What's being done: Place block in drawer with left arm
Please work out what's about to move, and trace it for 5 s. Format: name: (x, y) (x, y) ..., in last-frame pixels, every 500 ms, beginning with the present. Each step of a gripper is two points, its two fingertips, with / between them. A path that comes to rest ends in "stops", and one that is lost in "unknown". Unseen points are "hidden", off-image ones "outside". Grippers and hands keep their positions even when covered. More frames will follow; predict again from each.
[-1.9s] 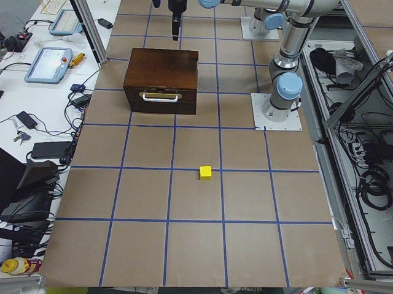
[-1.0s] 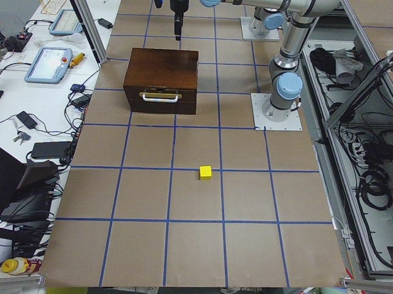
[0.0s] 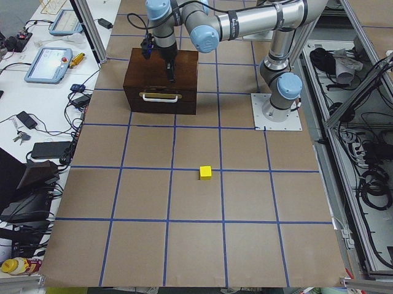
wooden drawer with white handle: (161, 80) (161, 80) (161, 80) (161, 80) (161, 80) (161, 81) (161, 82) (160, 90) (160, 97) (160, 101) (160, 104)
robot's left gripper: (173, 82)/(174, 67) (169, 108)/(171, 92) (167, 118)/(170, 102) (161, 114)/(163, 96) (162, 116)/(163, 99) (163, 118)/(163, 101) (161, 121)/(162, 104) (162, 129)/(162, 112) (164, 136)/(164, 119) (166, 142)/(166, 124) (167, 144)/(167, 126)

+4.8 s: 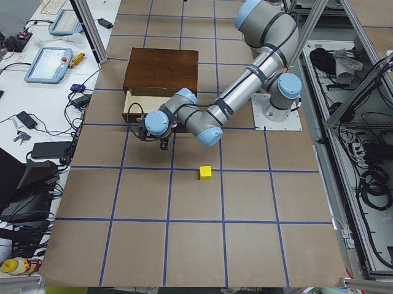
robot's left gripper: (166, 144)/(166, 125) (166, 143)/(166, 125) (167, 133)/(168, 114) (185, 108)/(185, 88) (184, 82)/(185, 64) (179, 55)/(178, 41) (176, 47)/(177, 35) (175, 46)/(176, 34) (175, 46)/(176, 34) (172, 57)/(176, 45) (176, 88)/(184, 75)

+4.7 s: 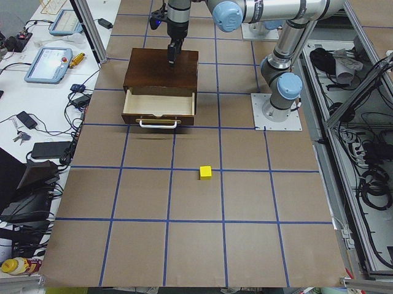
robot's left gripper: (172, 68)/(178, 55) (180, 102)/(190, 88) (191, 135)/(207, 122) (191, 153)/(211, 148) (193, 163)/(212, 162) (198, 170)/(217, 169) (201, 172)/(219, 171) (199, 173)/(217, 172) (198, 174)/(216, 174) (200, 175)/(214, 174) (201, 175)/(212, 175)

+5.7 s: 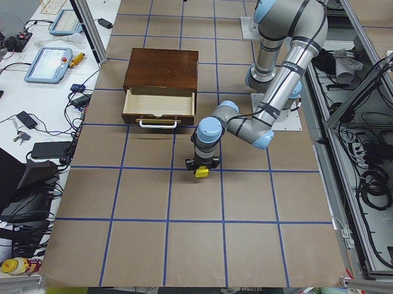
yellow block: (201, 171) (184, 143) (166, 115) (159, 102) (163, 103) (164, 104) stops
robot's left gripper: (195, 173)/(206, 172) (173, 148)/(185, 146) (154, 112)/(167, 113) (155, 103)/(166, 104) (160, 105)/(170, 105) (157, 102)/(174, 102) (166, 87)/(185, 85) (181, 71)/(200, 67) (184, 67)/(197, 56) (182, 53)/(189, 41) (188, 45)/(189, 34)

